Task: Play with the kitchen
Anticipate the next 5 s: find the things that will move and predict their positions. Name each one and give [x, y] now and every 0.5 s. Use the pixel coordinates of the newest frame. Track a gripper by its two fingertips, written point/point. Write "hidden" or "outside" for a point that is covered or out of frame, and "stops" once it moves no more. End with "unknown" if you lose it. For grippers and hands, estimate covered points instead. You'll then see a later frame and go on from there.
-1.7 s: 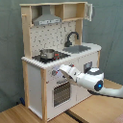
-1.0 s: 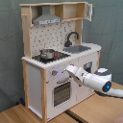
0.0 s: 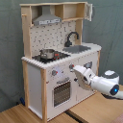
white oven door with window and grey handle: [62, 94] [62, 94] [62, 94] [62, 94] [62, 94] [62, 94] [62, 94] [62, 94] [62, 94] [63, 95] [65, 96]
gripper: [71, 71]/[75, 78] [72, 72]/[74, 81] [72, 73]/[73, 83] [72, 71]/[73, 81] [73, 73]/[73, 82] [70, 73]/[71, 82] [66, 74]/[67, 83] [66, 74]/[66, 83] [66, 78]/[66, 78] [68, 79]/[68, 79] [70, 81]/[70, 81]

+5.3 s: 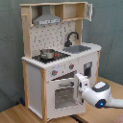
gripper: [72, 83]/[72, 83] [73, 85]/[73, 85] [74, 86]/[74, 87] [75, 83]/[74, 92] [78, 81]/[77, 90] [79, 75]/[77, 84] [81, 70]/[80, 79] [82, 66]/[81, 75] [82, 63]/[83, 72] [82, 60]/[84, 69] [82, 58]/[86, 67]

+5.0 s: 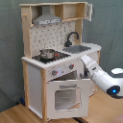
gripper: [82, 58]/[86, 67] [82, 58]/[87, 66] [82, 58]/[89, 65] [83, 58]/[90, 65] [83, 59]/[92, 65] [83, 61]/[92, 66] [83, 65]/[93, 69] [83, 66]/[93, 71] [81, 68]/[91, 72] [78, 69]/[88, 72] [76, 70]/[86, 73]

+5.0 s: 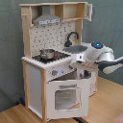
gripper: [76, 70]/[86, 73] [75, 72]/[85, 74] [80, 73]/[80, 73] [79, 74]/[79, 74] [79, 76]/[79, 76] [78, 77]/[78, 77] [78, 80]/[78, 80] [78, 81]/[78, 81] [78, 83]/[78, 83] [78, 85]/[78, 85] [76, 86]/[76, 86]

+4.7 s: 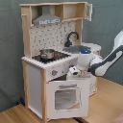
gripper: [77, 86]/[77, 86] [76, 87]/[76, 87] [76, 89]/[76, 89] [75, 88]/[75, 88] [69, 86]/[79, 89] [67, 84]/[77, 87] [66, 80]/[76, 84] [66, 78]/[77, 82] [67, 76]/[77, 79] [69, 73]/[79, 76] [70, 69]/[81, 72]

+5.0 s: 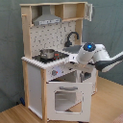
gripper: [70, 69]/[81, 72] [72, 66]/[83, 68] [75, 62]/[86, 64] [78, 57]/[89, 60] [79, 54]/[90, 56] [79, 51]/[90, 53] [76, 51]/[87, 52] [74, 53]/[84, 54] [72, 55]/[81, 56] [70, 57]/[79, 58] [69, 59]/[77, 60]

